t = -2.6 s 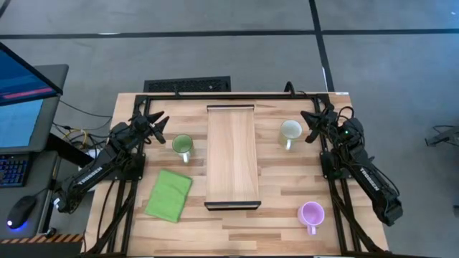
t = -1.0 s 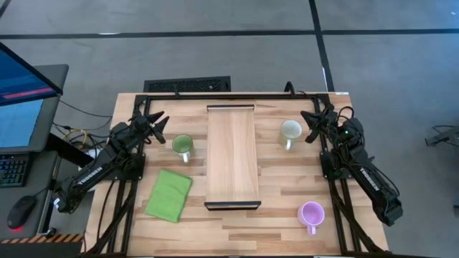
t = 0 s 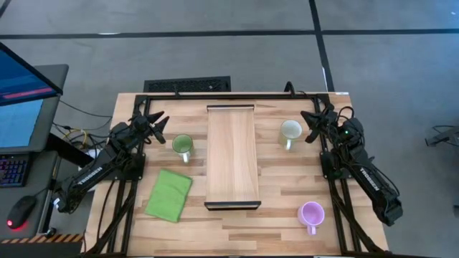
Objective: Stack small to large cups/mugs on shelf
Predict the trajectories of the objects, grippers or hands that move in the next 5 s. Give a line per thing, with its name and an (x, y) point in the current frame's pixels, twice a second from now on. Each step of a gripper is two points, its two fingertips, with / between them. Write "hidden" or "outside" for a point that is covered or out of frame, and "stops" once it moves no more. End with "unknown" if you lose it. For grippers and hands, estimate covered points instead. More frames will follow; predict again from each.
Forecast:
robot's right gripper: (301, 112)/(301, 111) (301, 112)/(301, 111) (300, 113)/(302, 110) (307, 110)/(309, 107) (311, 108)/(313, 105) (306, 117)/(309, 116) (299, 143)/(304, 143) (292, 157)/(296, 156) (284, 162)/(288, 161) (282, 166)/(287, 164) (279, 158)/(289, 156)

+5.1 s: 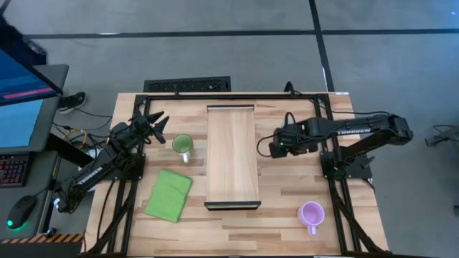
robot's right gripper: (280, 153)/(291, 152) (279, 150)/(290, 151) (283, 149)/(295, 150) (283, 146)/(294, 147) stops

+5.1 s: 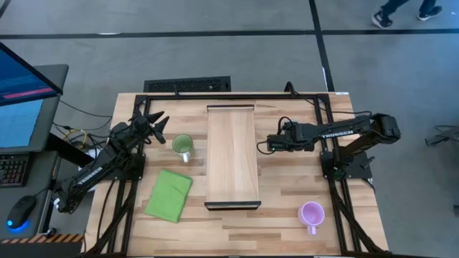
pale green mug with white interior: (289, 133) (289, 133) (289, 133) (287, 133) (281, 130) (278, 124) (273, 118) (266, 112) (254, 113) (243, 115) (233, 118)
robot's right gripper: (281, 143)/(289, 143) (287, 143)/(291, 143) (287, 144)/(291, 144) (286, 144)/(289, 144) (283, 141)/(286, 140) (281, 135)/(284, 133) (280, 127)/(283, 126) (273, 122)/(275, 120) (260, 124)/(263, 121) (251, 124)/(253, 122) (243, 125)/(244, 122)

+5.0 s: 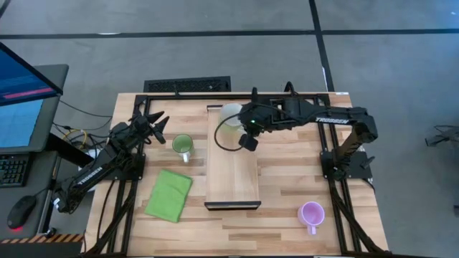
robot's right gripper: (243, 125)/(244, 122) (244, 124)/(245, 121) (245, 122)/(246, 118) (245, 120)/(245, 116) (243, 120)/(244, 116) (243, 121)/(244, 116) (244, 120)/(244, 114) (245, 118)/(245, 113) stops

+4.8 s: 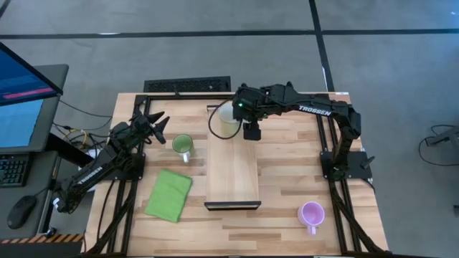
robot's right gripper: (244, 125)/(244, 112) (248, 125)/(248, 111) (263, 128)/(266, 115) (264, 128)/(268, 114) (274, 128)/(278, 114) (274, 133)/(278, 120) (276, 135)/(280, 122) (279, 138)/(283, 126) (283, 136)/(288, 124) stops

